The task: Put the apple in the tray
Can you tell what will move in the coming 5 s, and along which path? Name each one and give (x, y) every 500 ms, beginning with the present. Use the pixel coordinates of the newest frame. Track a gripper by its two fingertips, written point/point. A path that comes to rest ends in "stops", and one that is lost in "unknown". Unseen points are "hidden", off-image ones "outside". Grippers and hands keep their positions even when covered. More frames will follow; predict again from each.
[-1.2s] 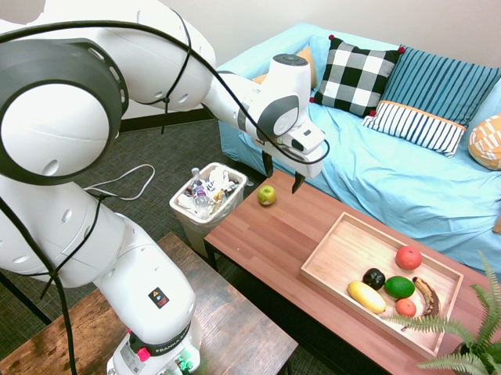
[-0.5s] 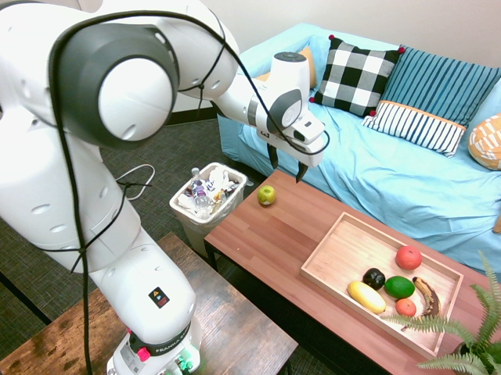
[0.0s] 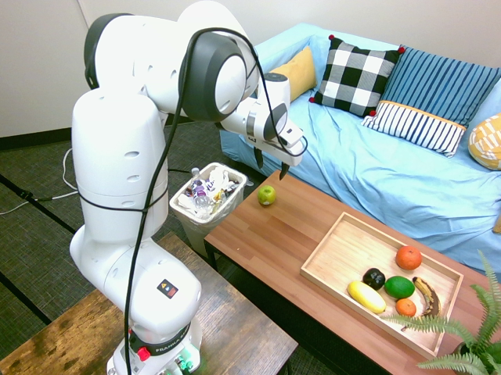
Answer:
green apple: (267, 195) (267, 195) (267, 195) (268, 195) (283, 194) (298, 193) (313, 194) (325, 214) (336, 235) (343, 248) (343, 249)
gripper: (284, 175)/(265, 164) (277, 184)/(260, 174) (276, 196)/(260, 186) (275, 200)/(259, 190) (273, 200)/(259, 192) (290, 191)/(277, 183) (322, 204)/(310, 193) (350, 240)/(339, 226) (348, 253)/(338, 239) (347, 257)/(337, 243) (346, 258)/(334, 241)

